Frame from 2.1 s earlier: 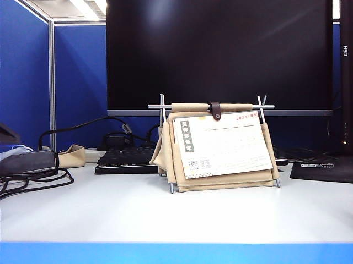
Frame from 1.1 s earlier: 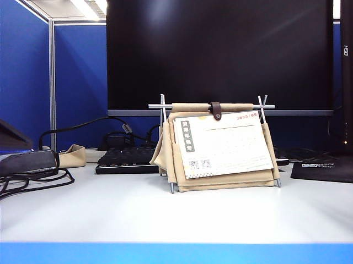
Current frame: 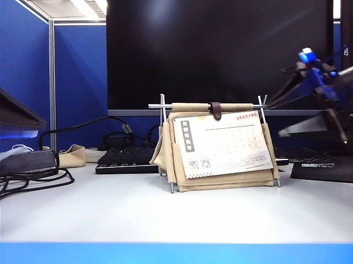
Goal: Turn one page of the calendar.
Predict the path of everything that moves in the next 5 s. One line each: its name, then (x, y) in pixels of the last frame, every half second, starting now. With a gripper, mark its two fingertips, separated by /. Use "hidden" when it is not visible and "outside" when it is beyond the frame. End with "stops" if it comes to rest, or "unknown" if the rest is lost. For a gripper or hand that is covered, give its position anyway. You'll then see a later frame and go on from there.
white May calendar page: (222, 145) (222, 145) (222, 145) (222, 145) (220, 144) (222, 141) (223, 134) (215, 116) (207, 94) (200, 90) (198, 76)
beige tent-shaped calendar stand: (215, 147) (215, 147) (215, 147) (214, 147) (212, 147) (212, 146) (211, 146) (209, 146) (203, 145) (202, 145) (203, 141)
robot's left gripper: (37, 132)/(44, 126) (37, 132)/(44, 126) (37, 131)/(44, 126) (37, 131)/(44, 126) (37, 131)/(44, 126) (37, 132)/(44, 126) (35, 130)/(42, 125) (35, 124)/(43, 119) stops
robot's right gripper: (263, 106)/(278, 131) (266, 120)/(281, 148) (266, 145)/(282, 171) (256, 152)/(272, 179) (249, 140)/(262, 167) (248, 135)/(259, 162) (239, 125)/(245, 154) (207, 116)/(213, 146) (208, 67)/(209, 94) (210, 75)/(210, 76) (214, 56)/(214, 56)

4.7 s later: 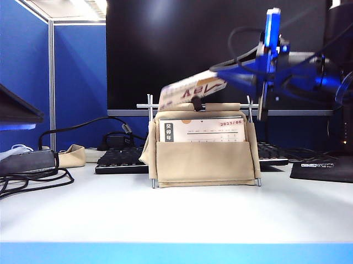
white May calendar page: (199, 87) (197, 70) (197, 72) (201, 80) (202, 79) (187, 102) (177, 128) (178, 134) hidden hidden hidden
robot's left gripper: (35, 124)/(43, 119) (38, 125)/(44, 120) (41, 126)/(47, 121) (42, 130)/(48, 124) (42, 131)/(53, 120) (43, 132)/(55, 118) (44, 130)/(56, 115) (48, 116)/(59, 100) (48, 116)/(59, 98) (51, 112)/(61, 92) (28, 31)/(41, 20)
robot's right gripper: (210, 70)/(210, 71) (213, 49)/(213, 50) (203, 48)/(203, 48) (210, 66)/(211, 70) (208, 55)/(216, 75) (210, 24)/(217, 49) (198, 19)/(204, 46) (153, 57)/(165, 84) (148, 69)/(160, 94) (146, 75)/(158, 100) outside

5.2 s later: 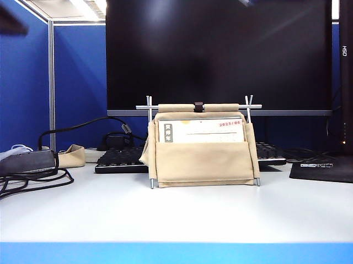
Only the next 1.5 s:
robot's left gripper: (24, 37)/(26, 35) outside outside outside

